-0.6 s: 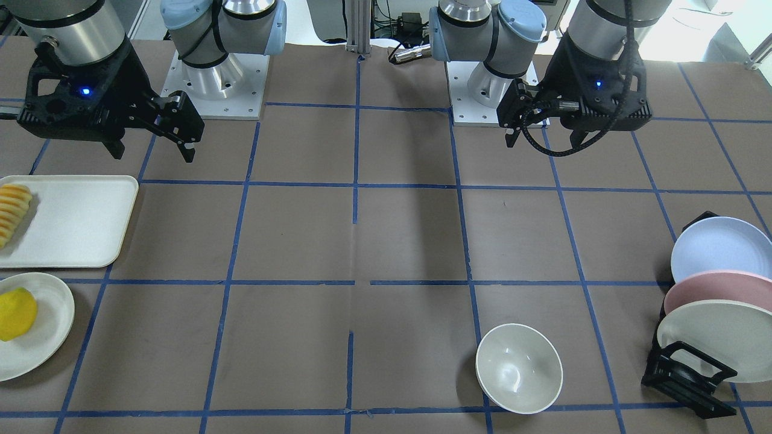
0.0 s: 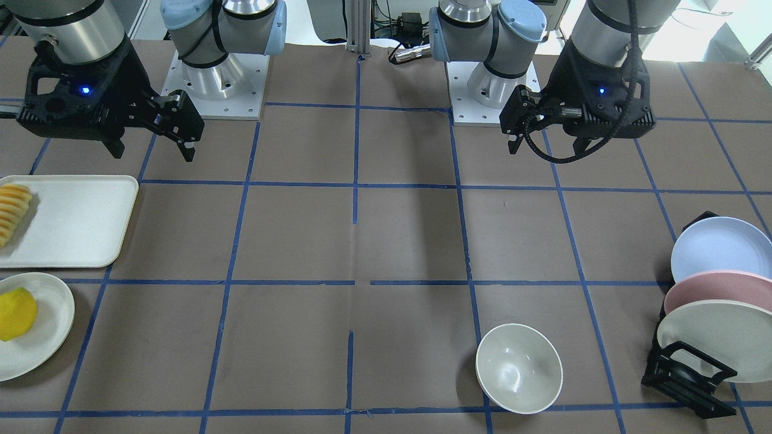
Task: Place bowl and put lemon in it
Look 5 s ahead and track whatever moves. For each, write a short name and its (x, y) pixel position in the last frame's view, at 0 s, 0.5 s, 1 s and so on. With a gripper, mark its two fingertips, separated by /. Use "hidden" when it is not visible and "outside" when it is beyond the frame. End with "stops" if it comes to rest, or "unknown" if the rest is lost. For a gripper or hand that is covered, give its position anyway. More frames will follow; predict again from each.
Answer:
white bowl: (519, 368) (519, 368) (519, 368) (519, 368) (520, 366) (518, 363) (507, 356) (497, 348) (472, 334) (403, 298) (356, 274)
yellow lemon: (14, 313) (14, 313) (14, 313) (14, 313) (14, 313) (14, 313) hidden hidden hidden hidden (41, 179)
robot's left gripper: (572, 158)/(513, 156) (578, 276)/(523, 272) (579, 347)/(531, 346) (575, 369)/(529, 367) (565, 369)/(533, 369) (548, 369)/(548, 369) (551, 364)/(551, 364) (552, 360)/(552, 360) (491, 327)/(491, 327) (409, 280)/(409, 280) (388, 278)/(388, 278)
robot's right gripper: (189, 156)/(125, 153) (185, 159)/(120, 156) (75, 181)/(11, 172) outside outside (27, 305)/outside (40, 311)/outside (28, 309)/outside outside outside (56, 182)/(16, 181)

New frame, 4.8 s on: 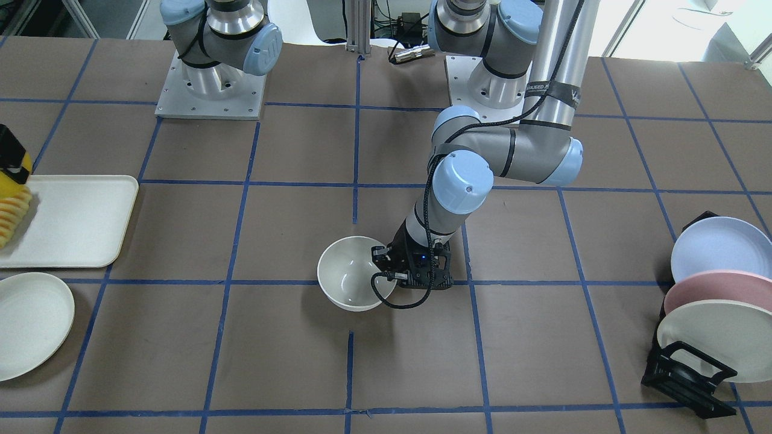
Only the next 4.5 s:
yellow lemon: (10, 176) (110, 186) (211, 195) (280, 217) (318, 251) (356, 285) stops
robot's left gripper: (390, 278)/(390, 278) (388, 279)/(388, 278) (431, 266)/(392, 265) (516, 222)/(464, 218) (552, 166)/(495, 161) (562, 156)/(503, 153) (563, 155)/(505, 151) (567, 154)/(508, 152) (570, 156)/(511, 153) (576, 162)/(515, 160)
robot's right gripper: (23, 178)/outside (145, 186)/(106, 184) (245, 188)/(208, 185) (317, 217)/(282, 214) (359, 260)/(328, 259) (370, 280)/(341, 280) (372, 282)/(338, 283) (375, 250)/(326, 251) (349, 168)/(293, 168) (305, 153)/(245, 151)

